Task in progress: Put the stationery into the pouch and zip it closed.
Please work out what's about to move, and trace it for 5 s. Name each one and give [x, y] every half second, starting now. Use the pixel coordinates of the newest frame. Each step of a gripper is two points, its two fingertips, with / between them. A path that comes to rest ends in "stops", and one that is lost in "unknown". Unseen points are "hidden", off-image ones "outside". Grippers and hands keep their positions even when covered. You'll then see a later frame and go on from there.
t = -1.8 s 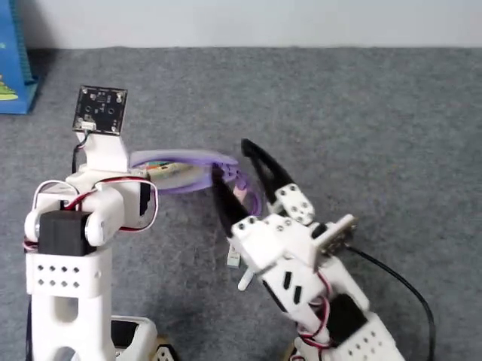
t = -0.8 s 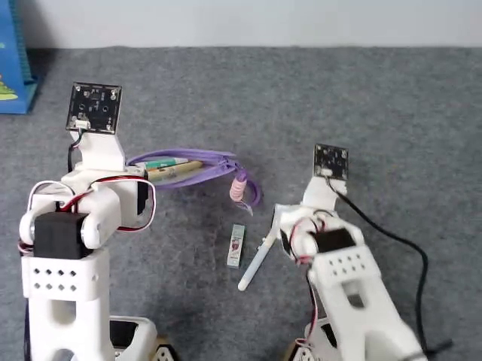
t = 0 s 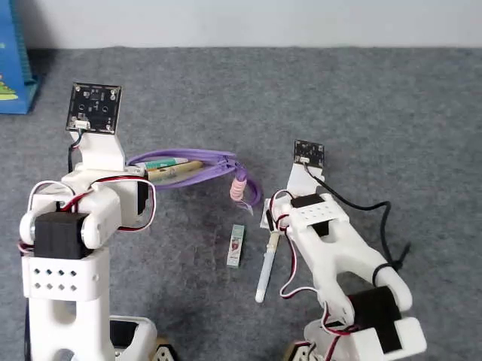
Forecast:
white and pale blue pen: [270, 254] [271, 248] [254, 208] [229, 162] [200, 138] [170, 170] [167, 169] stops
mint green eraser: [236, 246] [236, 246] [236, 246] [236, 246] [236, 246] [236, 246] [236, 246] [236, 246] [237, 247] [241, 238] [240, 211]
right gripper: [273, 223]/[282, 223] [273, 211]/[284, 210] [256, 175]/[271, 171] [231, 136]/[252, 131] [204, 115]/[227, 105] [195, 154]/[224, 132] [231, 194]/[260, 185] [228, 224]/[256, 215] [230, 238]/[250, 232] [233, 229]/[248, 225] [229, 205]/[249, 197]

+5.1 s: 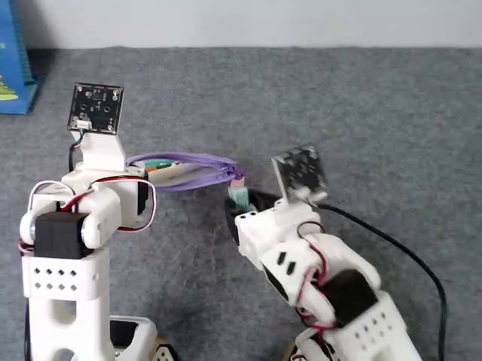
mint green eraser: [240, 205] [208, 162] [186, 141] [185, 153] [187, 163] [182, 172] [182, 172] [182, 172] [182, 171] [182, 171] [179, 174]
right gripper: [228, 200]/[249, 191] [197, 157]/[218, 146] [175, 137]/[195, 124] [172, 150]/[196, 131] [186, 161]/[220, 135] [215, 172]/[248, 149] [233, 188]/[265, 175] [235, 182]/[262, 173] [237, 178]/[259, 173] [228, 182]/[246, 174] [235, 206]/[254, 198]

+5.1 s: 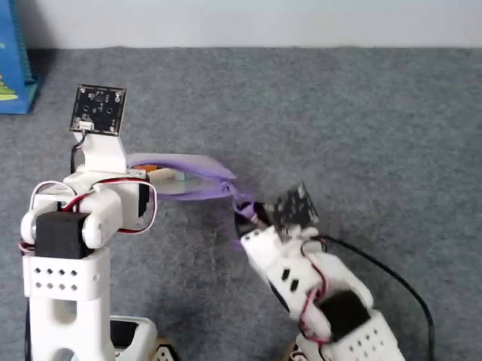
purple-trimmed mesh pouch: [177, 177] [200, 167] [262, 190] [282, 190] [291, 180] [294, 185] [297, 194] [300, 203] [294, 194] [286, 188] [286, 188]
white and pale blue pen: [160, 174] [188, 158] [257, 178] [277, 180] [283, 175] [285, 182] [286, 192] [286, 202] [281, 199] hidden hidden
left gripper: [124, 167]/[129, 171] [163, 144]/[202, 156] [223, 151]/[264, 176] [227, 176]/[263, 206] [217, 203]/[247, 237] [228, 210]/[251, 237] [246, 212]/[259, 229] [263, 214]/[267, 222] [258, 213]/[262, 221] stops
right gripper: [236, 211]/[255, 202] [225, 230]/[241, 223] [224, 234]/[241, 228] [241, 224]/[258, 219] [262, 210]/[278, 208] [269, 217]/[285, 215] [271, 230]/[288, 228] [274, 242]/[291, 241] [284, 220]/[300, 217] [314, 177]/[331, 178] [344, 151]/[361, 153]

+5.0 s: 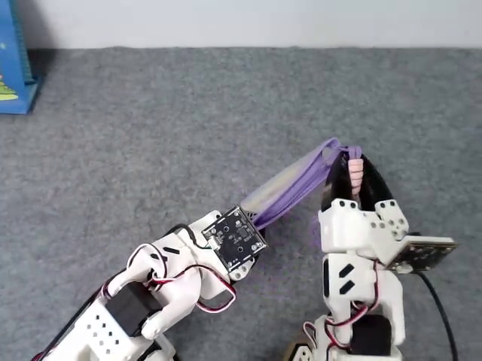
purple-trimmed mesh pouch: [286, 188] [285, 193] [281, 195] [271, 193] [267, 191] [251, 224] [225, 278] stops
left gripper: [255, 213]/[259, 220] [250, 218]/[255, 226] [242, 219]/[248, 227] [218, 203]/[240, 219] [185, 184]/[224, 202] [158, 176]/[202, 189] [144, 180]/[185, 191] [142, 189]/[167, 196] [139, 193]/[153, 196] [141, 199]/[148, 200] [148, 208]/[155, 208]
right gripper: [344, 151]/[361, 153] [352, 150]/[369, 151] [354, 152]/[370, 154] [342, 166]/[372, 168] [336, 184]/[374, 185] [342, 196]/[377, 195] [348, 206]/[372, 205] [337, 215]/[342, 215] [322, 219]/[327, 219] [309, 225]/[314, 225] [300, 232]/[305, 231]

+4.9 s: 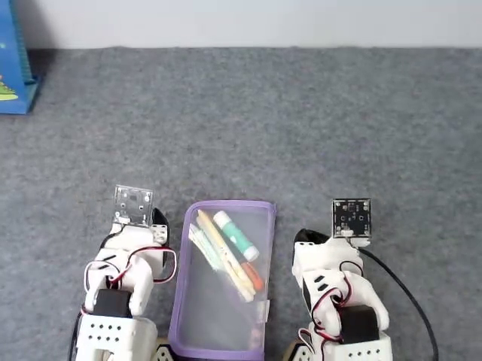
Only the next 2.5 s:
left gripper: [149, 208]/[156, 208] [143, 212]/[149, 212] [136, 216]/[142, 216] stops
right gripper: [300, 231]/[305, 230] [299, 235]/[303, 234] [297, 238]/[302, 237] [297, 245]/[301, 244] [296, 254]/[301, 253] [296, 262]/[300, 260]

